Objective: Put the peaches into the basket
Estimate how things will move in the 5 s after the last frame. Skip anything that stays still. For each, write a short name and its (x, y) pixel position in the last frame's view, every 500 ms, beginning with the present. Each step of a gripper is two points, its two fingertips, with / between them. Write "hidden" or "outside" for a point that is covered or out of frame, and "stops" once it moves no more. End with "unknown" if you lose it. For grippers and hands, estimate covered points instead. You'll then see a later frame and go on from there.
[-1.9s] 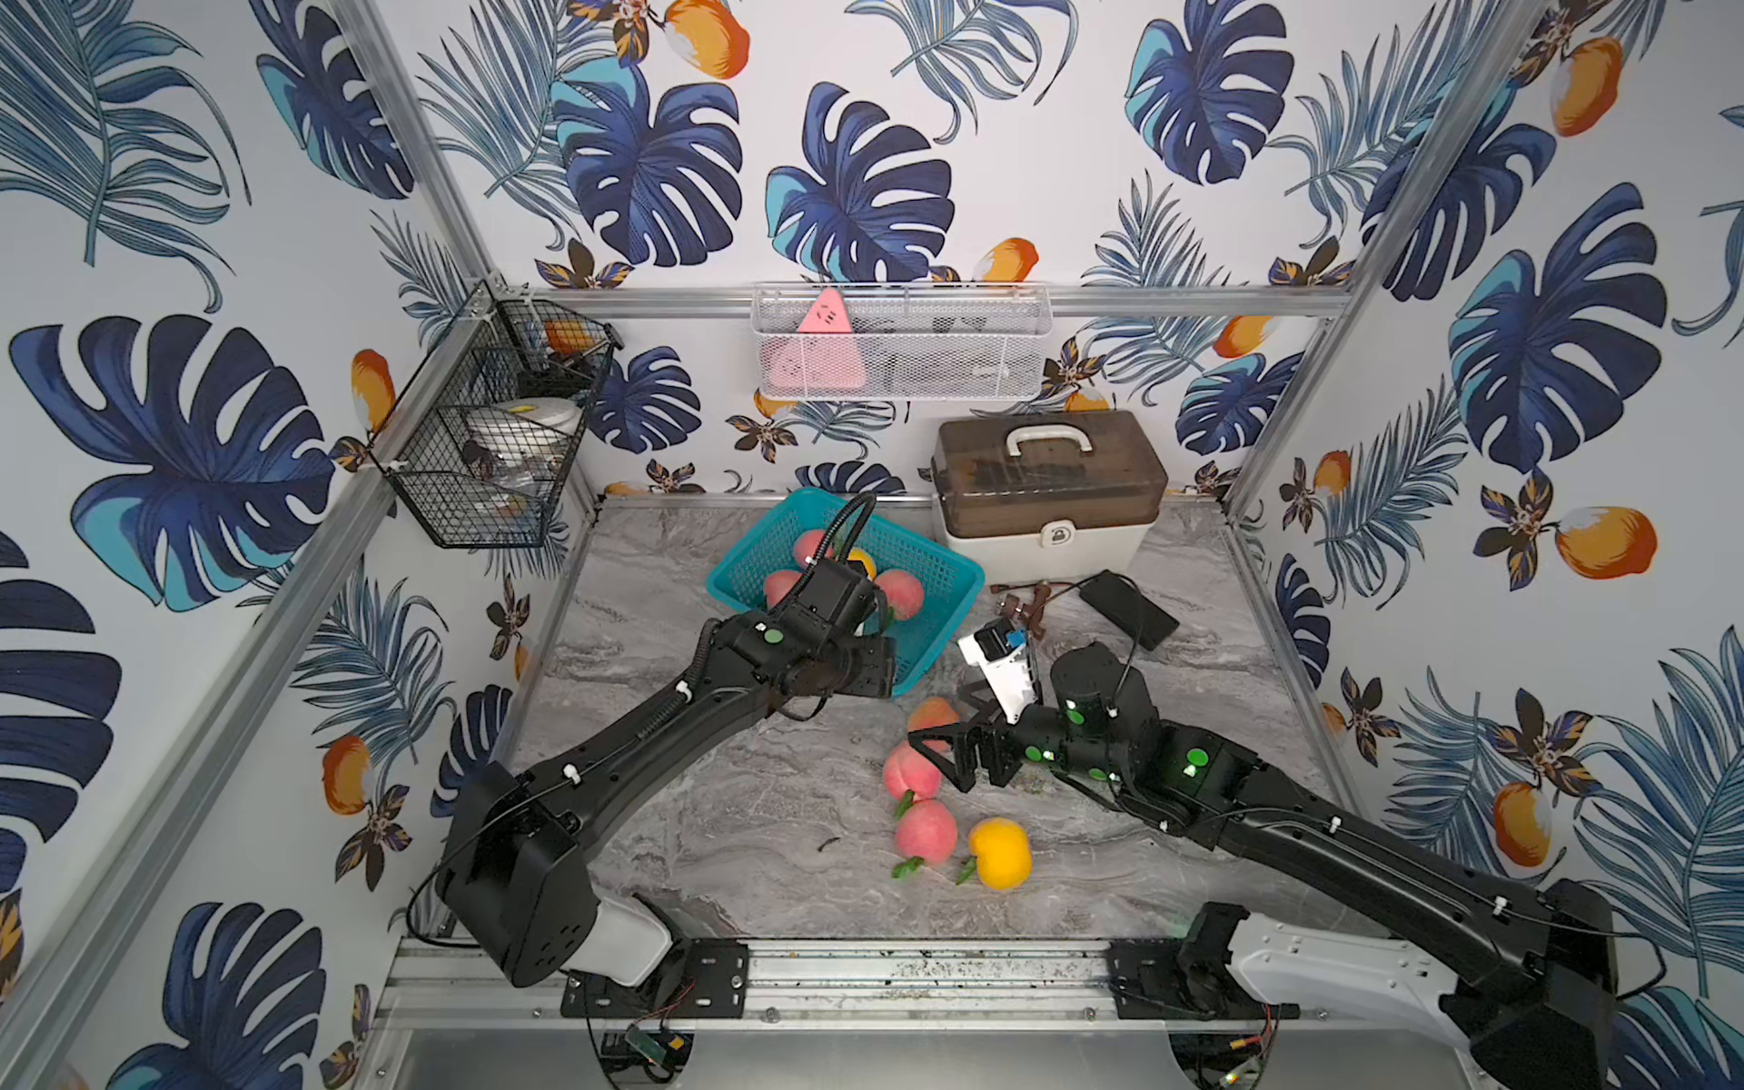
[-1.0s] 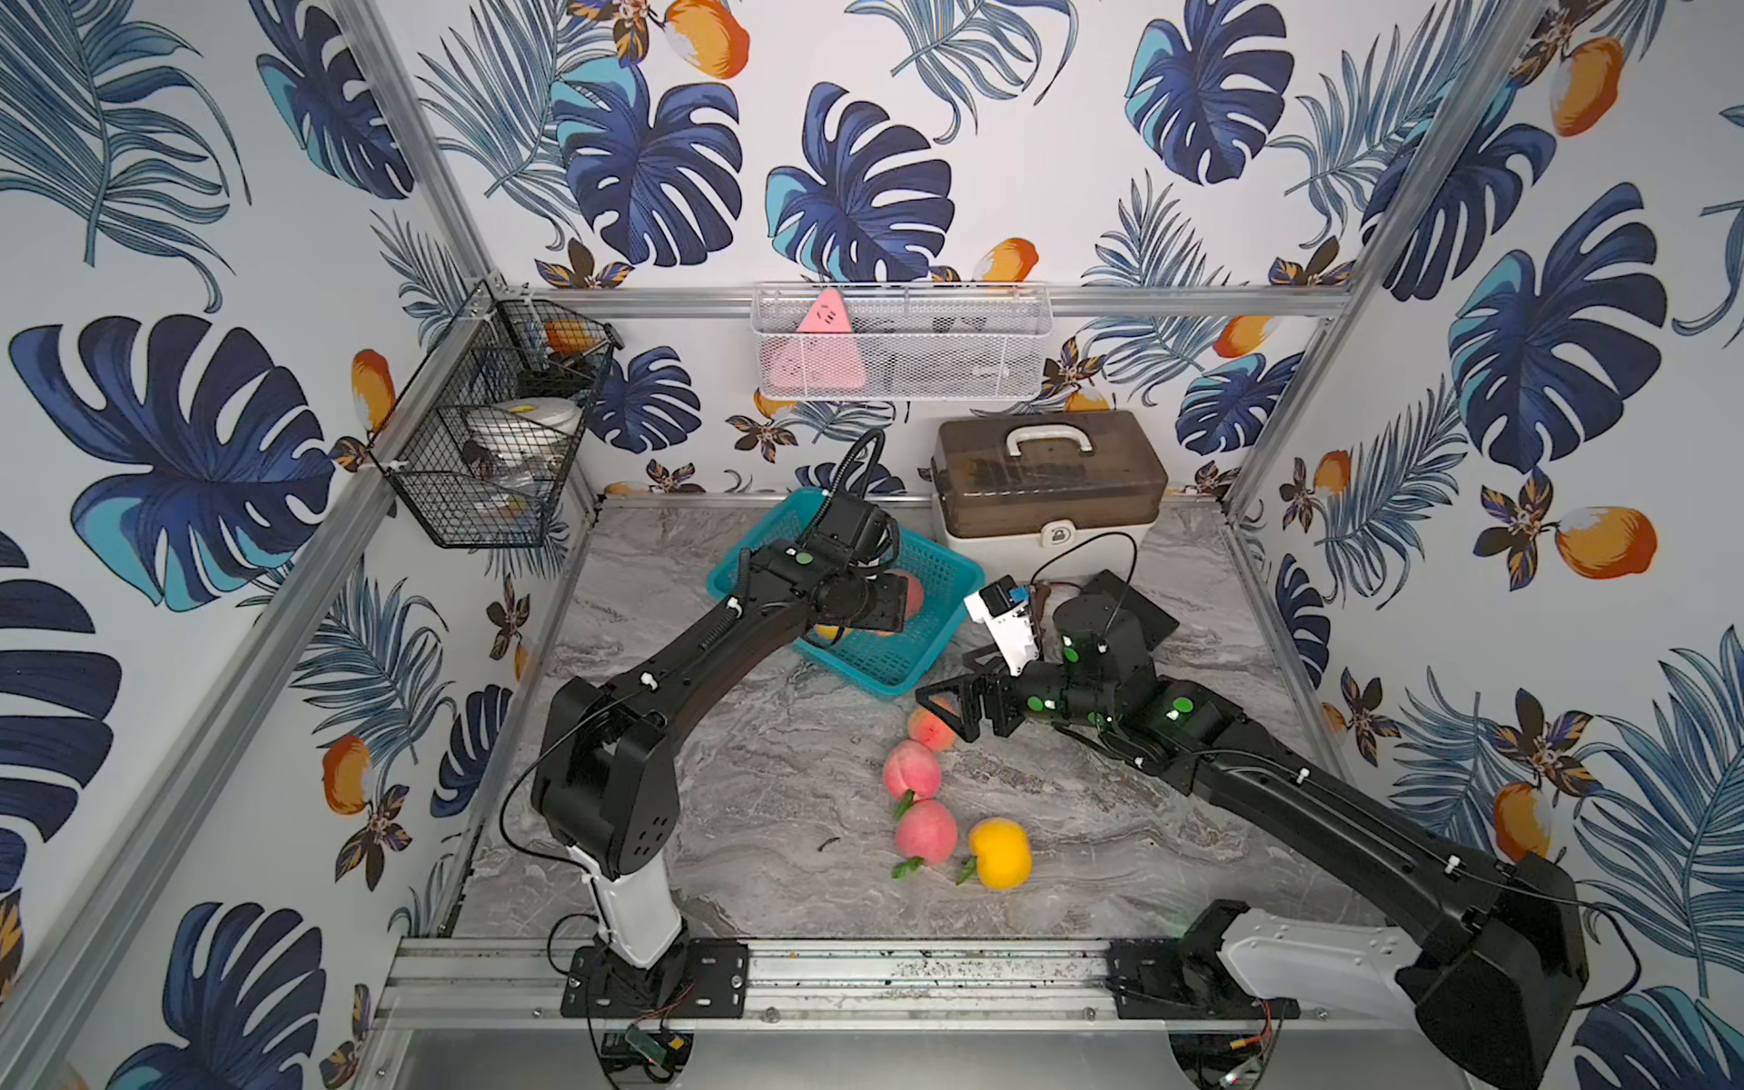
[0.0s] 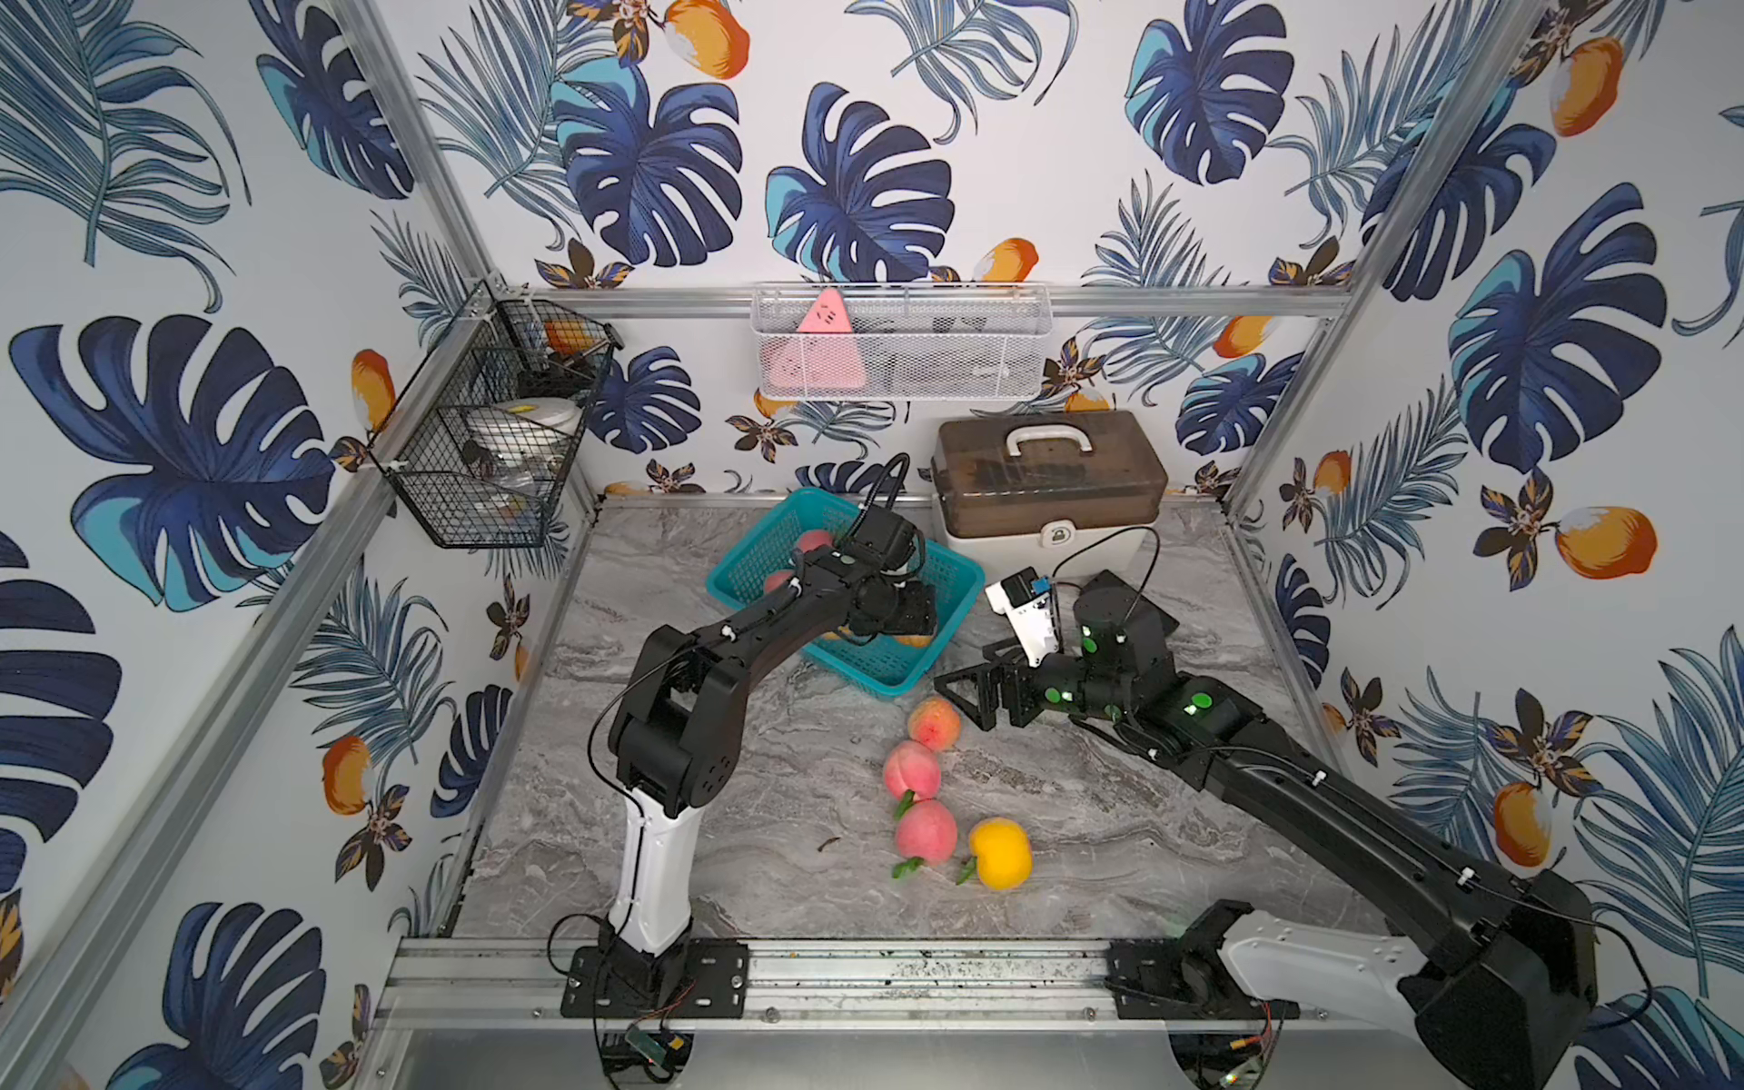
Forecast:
robot's left gripper: (890, 620)/(933, 619) (895, 620)/(937, 615) (893, 623)/(934, 616) (890, 626)/(935, 617) (887, 618)/(934, 610) (879, 611)/(928, 603) (876, 625)/(933, 621) (872, 680)/(938, 686) (871, 727)/(936, 736) (876, 750)/(939, 755) (878, 758)/(940, 760)
robot's right gripper: (937, 682)/(983, 653) (938, 681)/(985, 652) (939, 683)/(985, 653) (941, 683)/(987, 654) (946, 681)/(993, 651) (957, 690)/(1008, 665) (1000, 724)/(1057, 707) (1015, 798)/(1080, 782) (989, 848)/(1055, 828) (973, 854)/(1036, 831) (971, 863)/(1028, 841)

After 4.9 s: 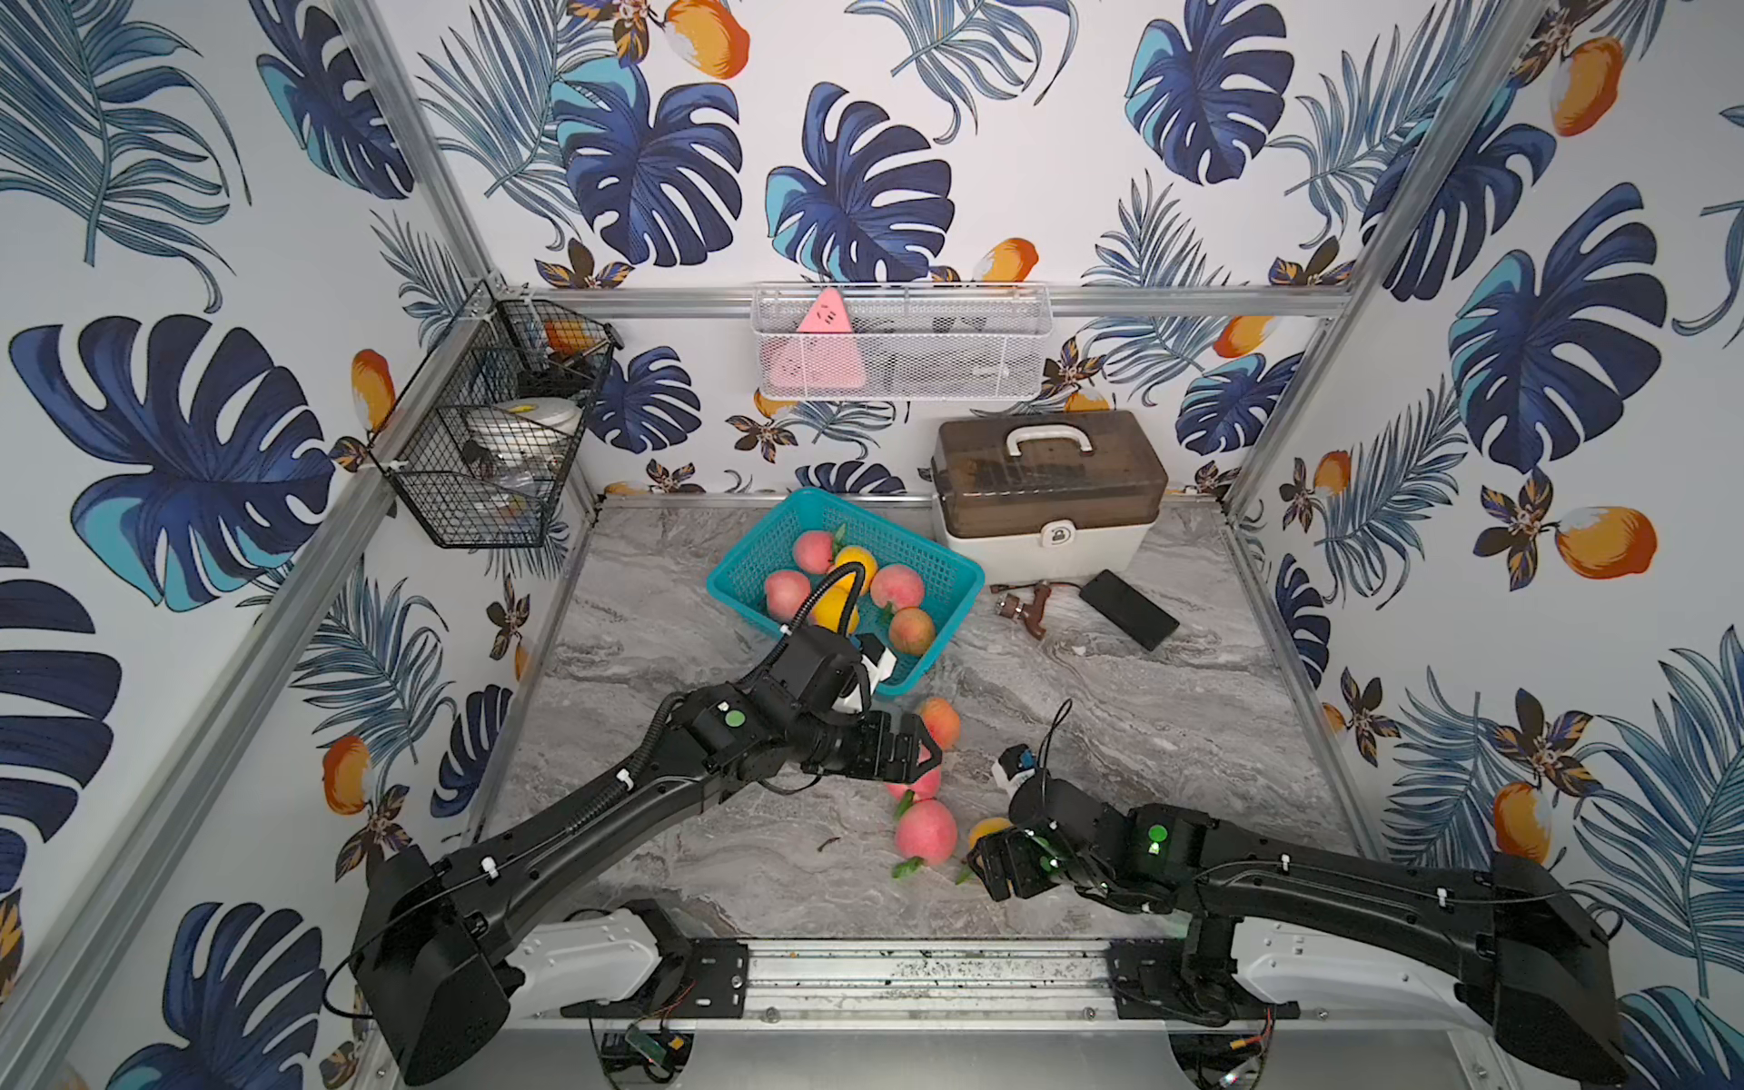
yellow peach: (997, 853) (997, 850) (998, 847) (999, 847) (1004, 821) (988, 788) (973, 771) (972, 761) (972, 758) (970, 758) (965, 735)
robot's left gripper: (878, 754)/(940, 758) (883, 753)/(944, 755) (885, 750)/(946, 752) (888, 751)/(949, 752) (893, 750)/(954, 751) (932, 739)/(988, 741) (941, 734)/(996, 738) (938, 743)/(992, 746) (940, 750)/(991, 752) (947, 749)/(988, 750) (939, 728)/(984, 728)
robot's right gripper: (970, 861)/(1028, 839) (976, 865)/(1031, 844) (975, 862)/(1027, 842) (979, 861)/(1025, 843) (984, 837)/(1028, 818) (972, 813)/(1012, 782) (953, 793)/(990, 751) (953, 785)/(991, 742) (950, 780)/(989, 737) (947, 781)/(989, 735) (944, 777)/(1000, 725)

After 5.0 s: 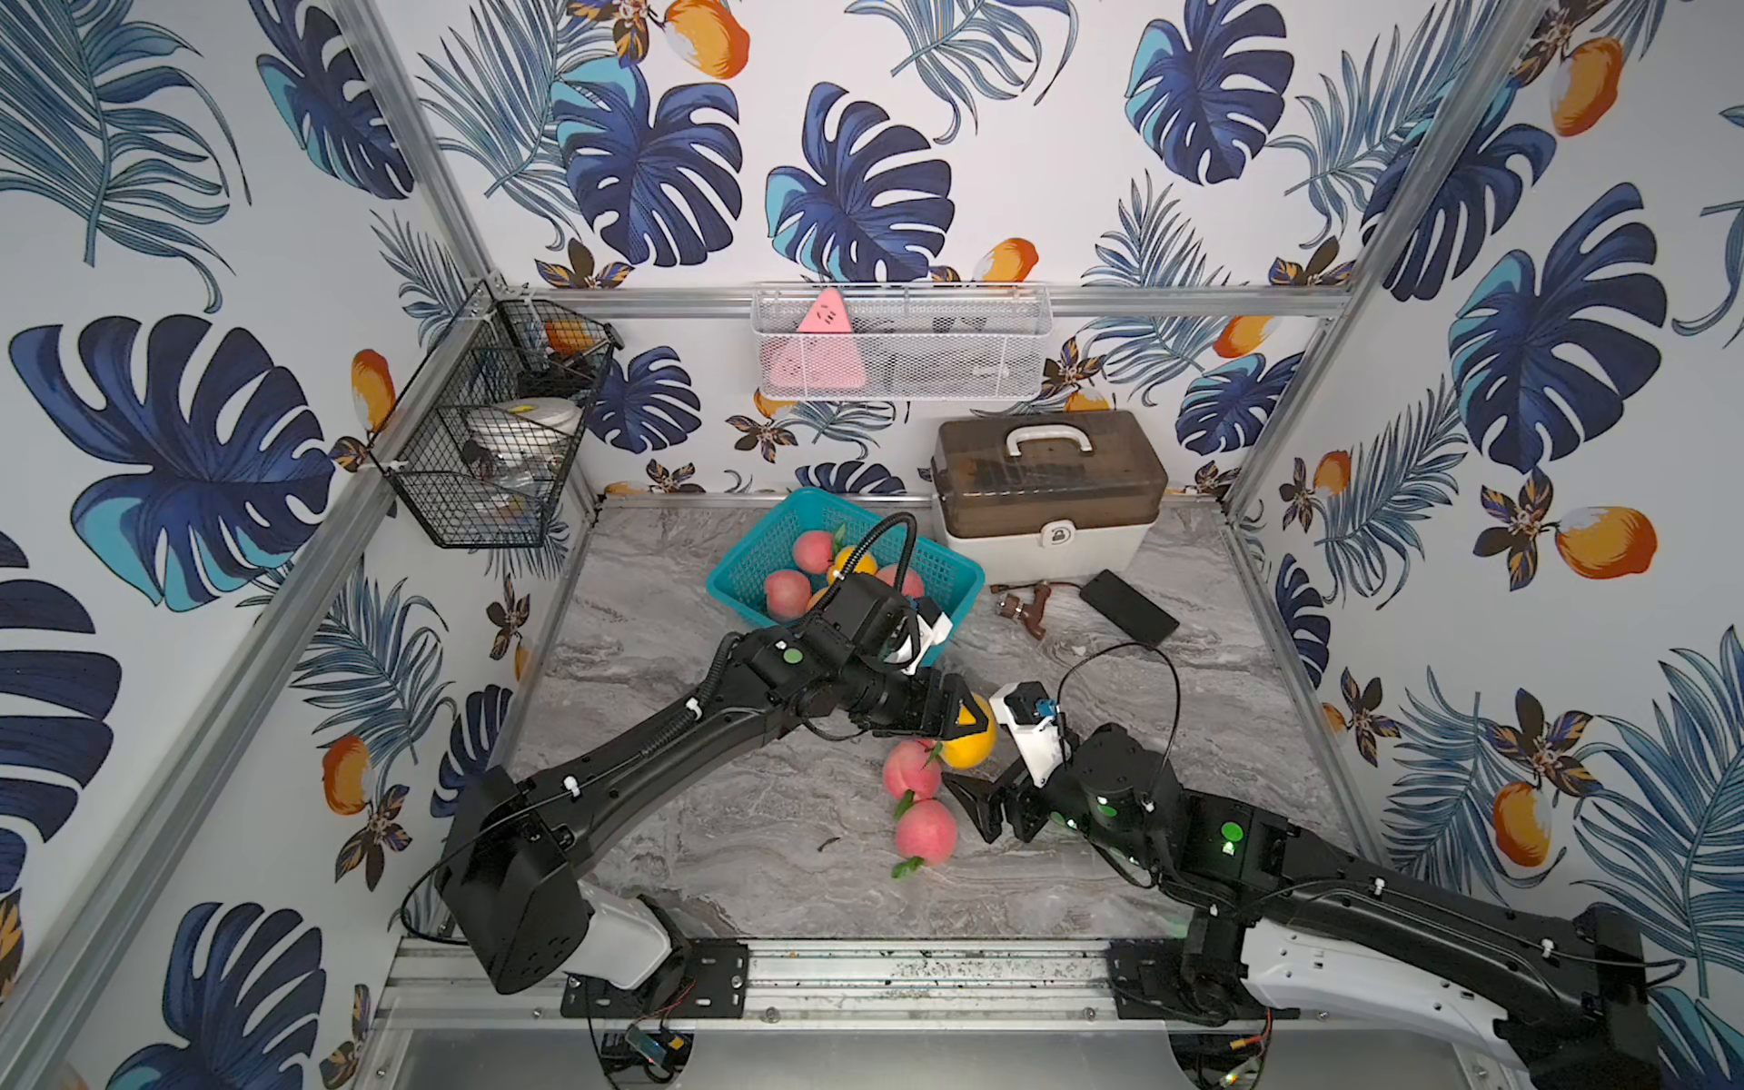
yellow peach: (965, 733) (934, 674) (913, 634) (889, 633) (880, 643) (877, 650) stops
robot's left gripper: (938, 723)/(983, 724) (905, 658)/(954, 660) (884, 613)/(935, 620) (862, 618)/(912, 625) (854, 630)/(903, 639) (852, 637)/(900, 648) (851, 645)/(898, 656) (849, 651)/(898, 663) (847, 651)/(900, 663) stops
robot's right gripper: (945, 775)/(1001, 724) (965, 730)/(1029, 696) (965, 721)/(1025, 691) (965, 713)/(1025, 684) (969, 721)/(1027, 694) (977, 726)/(1035, 701) (984, 723)/(1042, 700) (985, 723)/(1044, 700) (984, 725)/(1042, 703) (978, 726)/(1035, 703) (958, 728)/(1014, 706)

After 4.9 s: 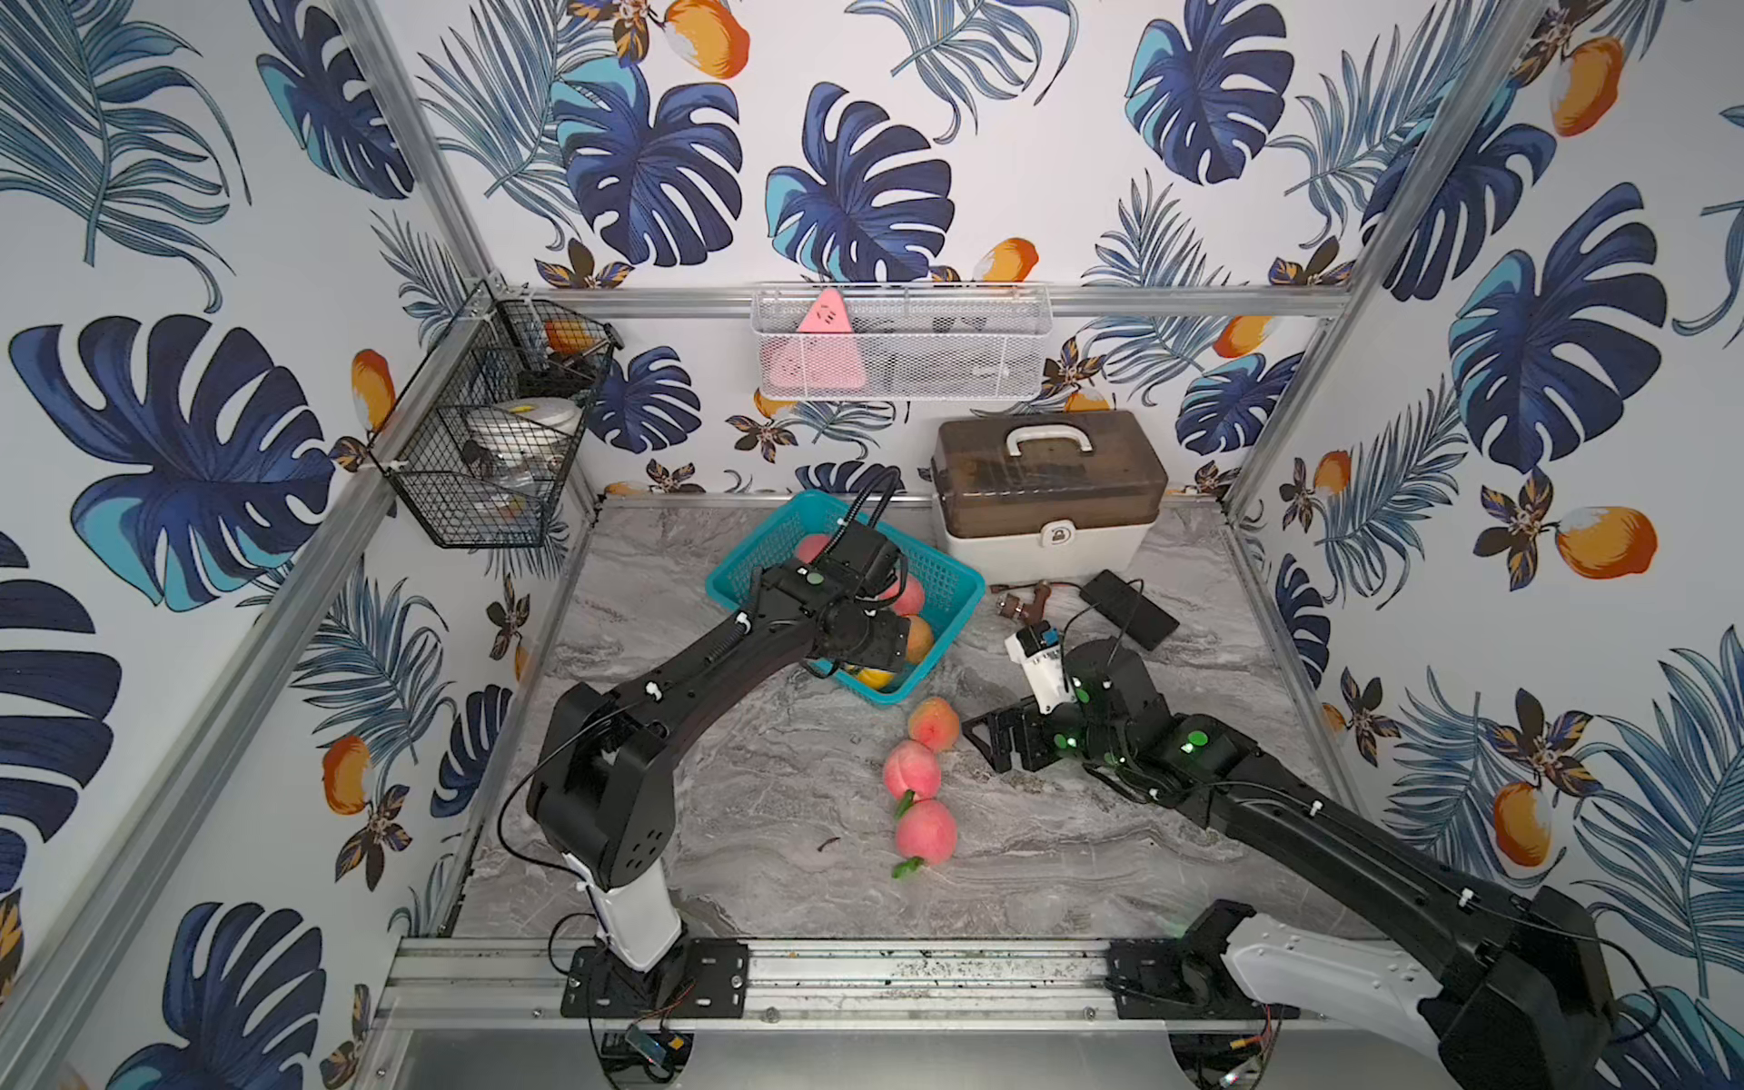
orange peach: (932, 725) (932, 725) (932, 725) (932, 725) (932, 725) (932, 725) (935, 722) (946, 717) (965, 705) (985, 693) (992, 692)
robot's left gripper: (840, 644)/(898, 653) (826, 653)/(894, 664) (840, 681)/(906, 693) (850, 678)/(915, 690) (851, 677)/(915, 688) (851, 674)/(916, 685) (850, 673)/(915, 683) (849, 675)/(914, 685) (864, 674)/(928, 679) (905, 686)/(967, 687) (946, 696)/(1005, 690)
robot's right gripper: (964, 728)/(1021, 706) (943, 731)/(997, 711) (929, 731)/(982, 715) (918, 727)/(970, 713) (915, 727)/(965, 715) (913, 731)/(958, 720) (917, 731)/(954, 722) (931, 726)/(968, 716) (959, 715)/(997, 698) (974, 714)/(1010, 686) (974, 716)/(1008, 684)

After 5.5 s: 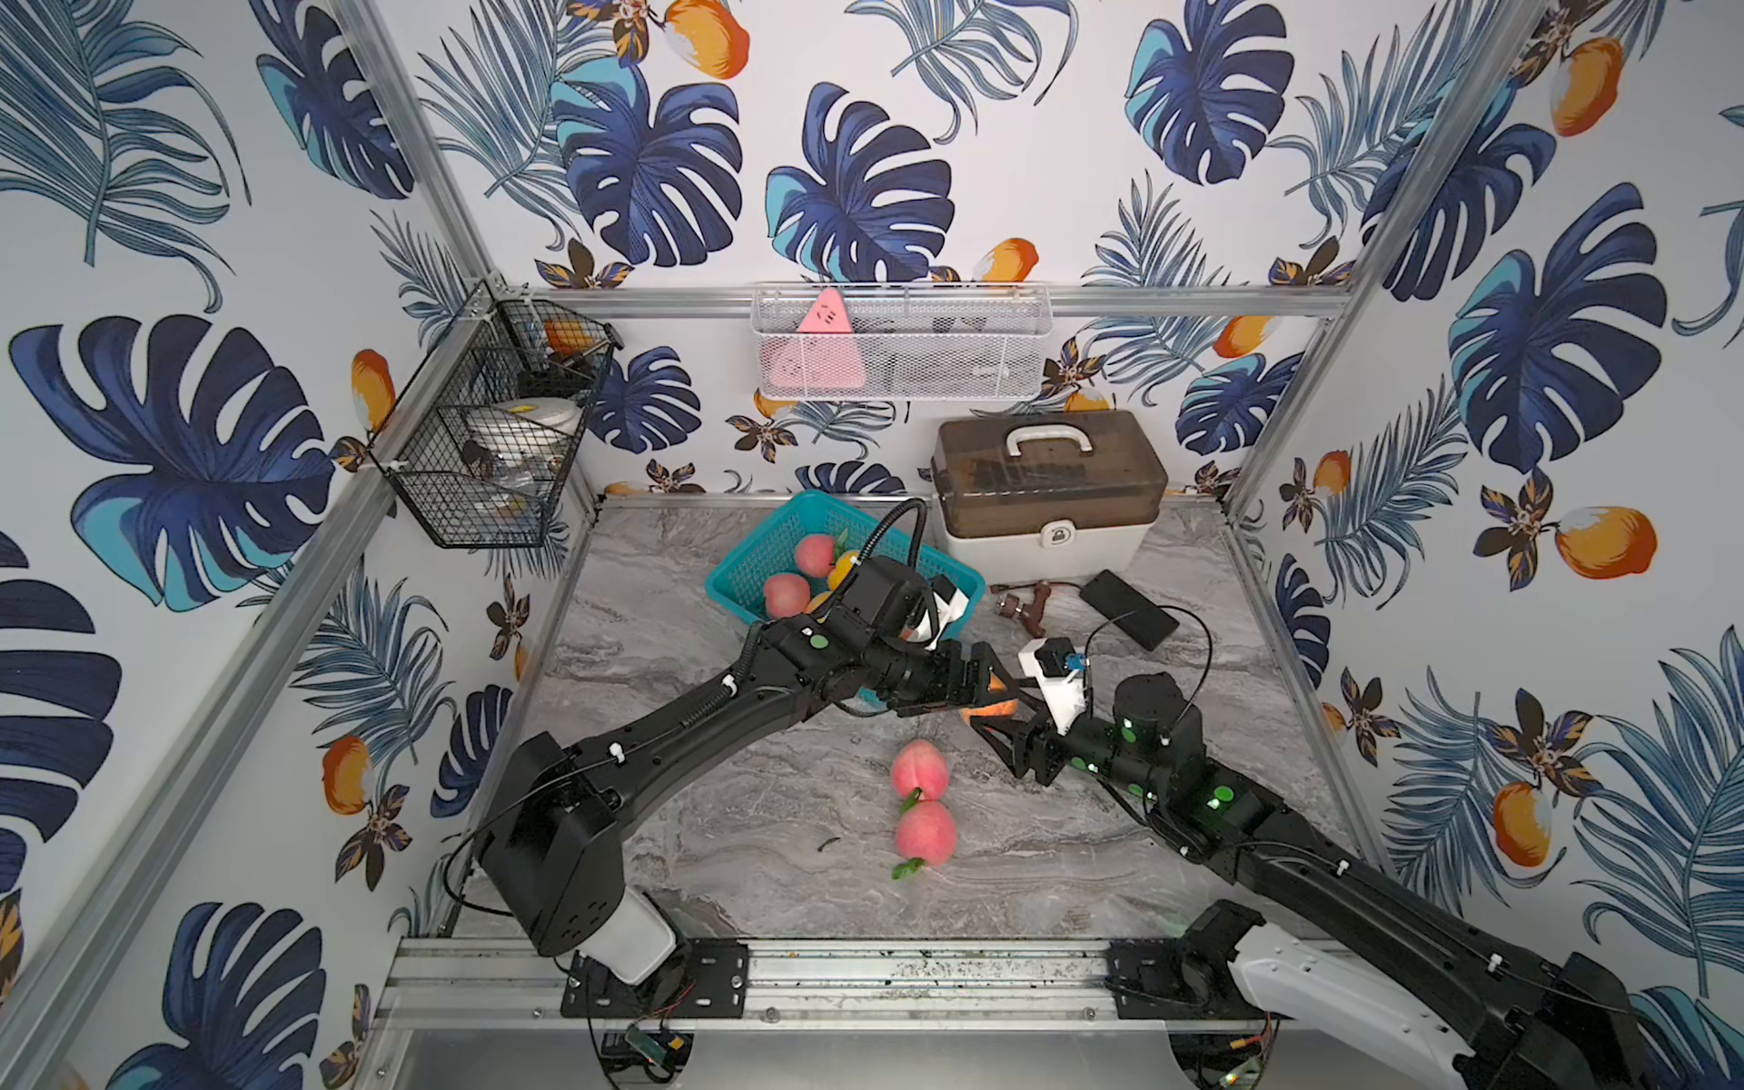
orange peach: (989, 692) (989, 692) (989, 692) hidden hidden hidden hidden hidden (877, 607) stops
robot's left gripper: (962, 701)/(1017, 692) (967, 703)/(1016, 695) (968, 704)/(1009, 697) (950, 672)/(992, 665) (908, 629)/(952, 627) (880, 602)/(926, 604) (866, 588)/(913, 592) (850, 596)/(896, 602) (851, 600)/(897, 607) (850, 600)/(901, 608) (840, 586)/(900, 594)

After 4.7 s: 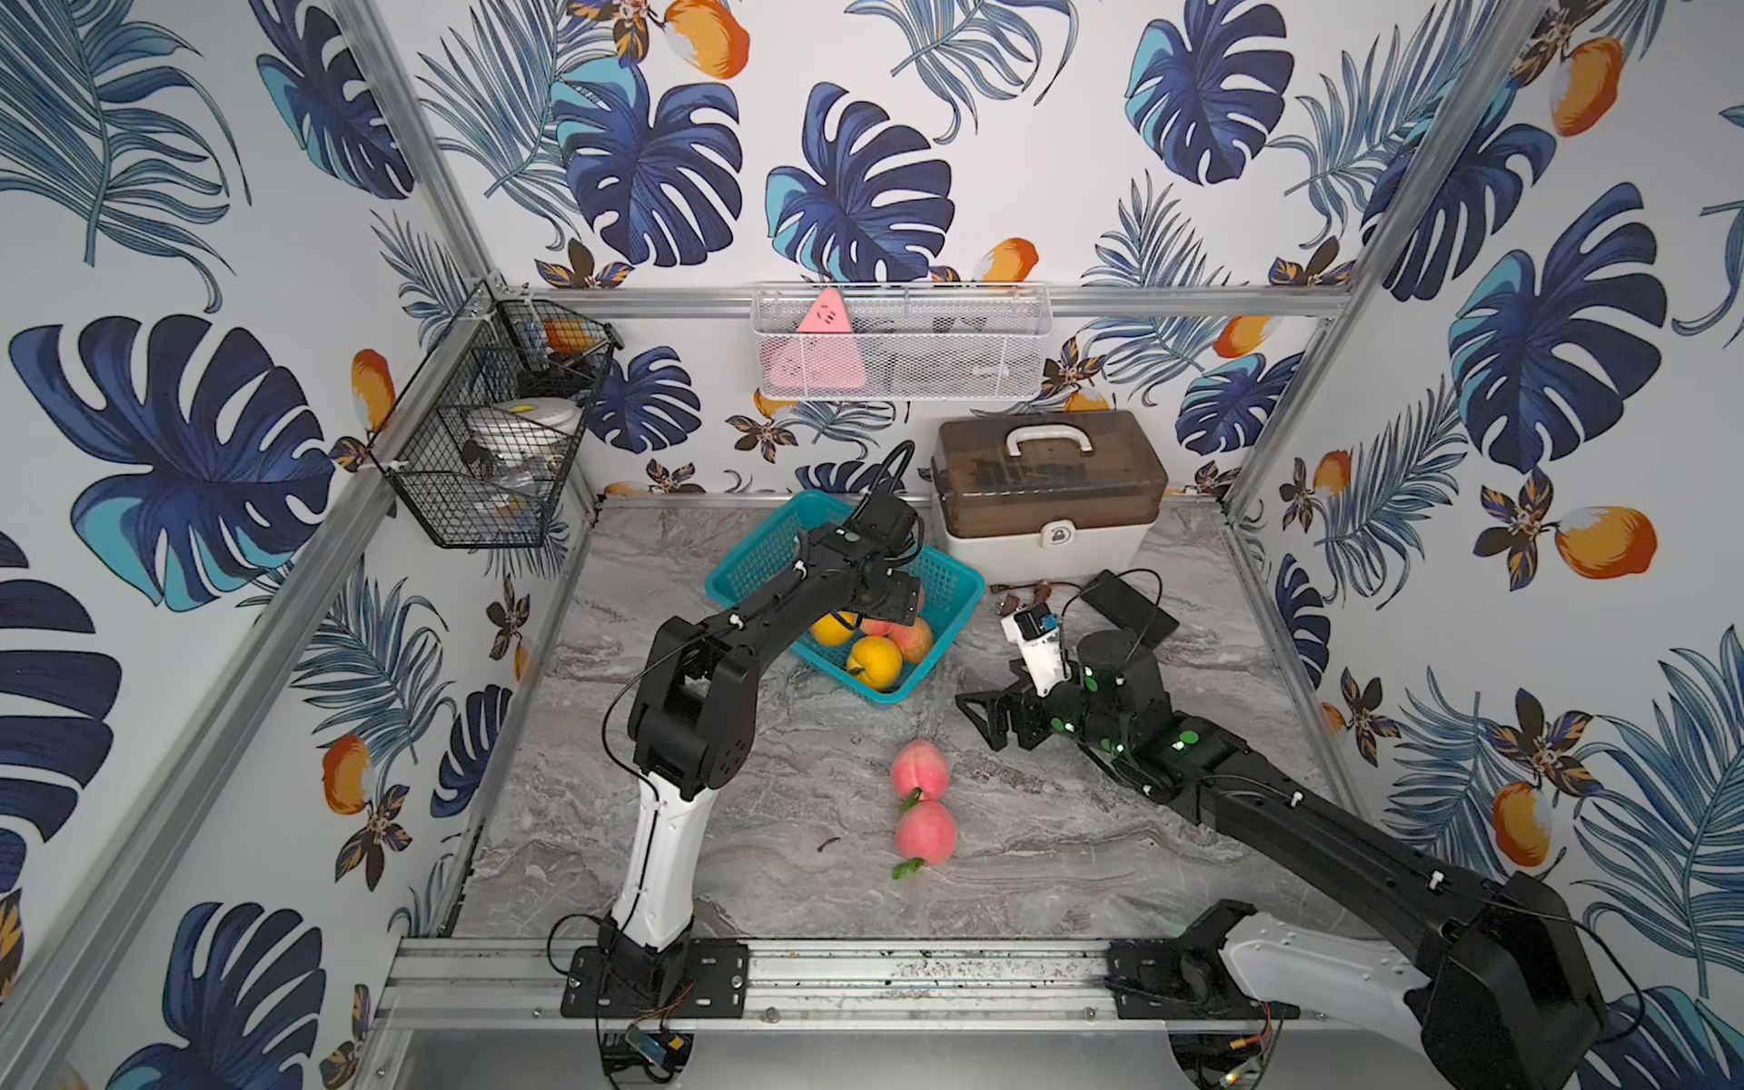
robot's left gripper: (848, 599)/(903, 607) (841, 588)/(906, 597) (826, 620)/(894, 630) (812, 684)/(883, 700) (799, 742)/(870, 760) (811, 789)/(879, 808) (823, 808)/(889, 829) (826, 813)/(891, 832) stops
robot's right gripper: (958, 700)/(1009, 667) (967, 701)/(1022, 675) (950, 770)/(1002, 739) (953, 822)/(1007, 795) (941, 854)/(996, 824) (918, 856)/(974, 828) (903, 850)/(959, 824) (900, 845)/(958, 819) (899, 847)/(954, 821) (912, 843)/(955, 823) (933, 841)/(974, 818)

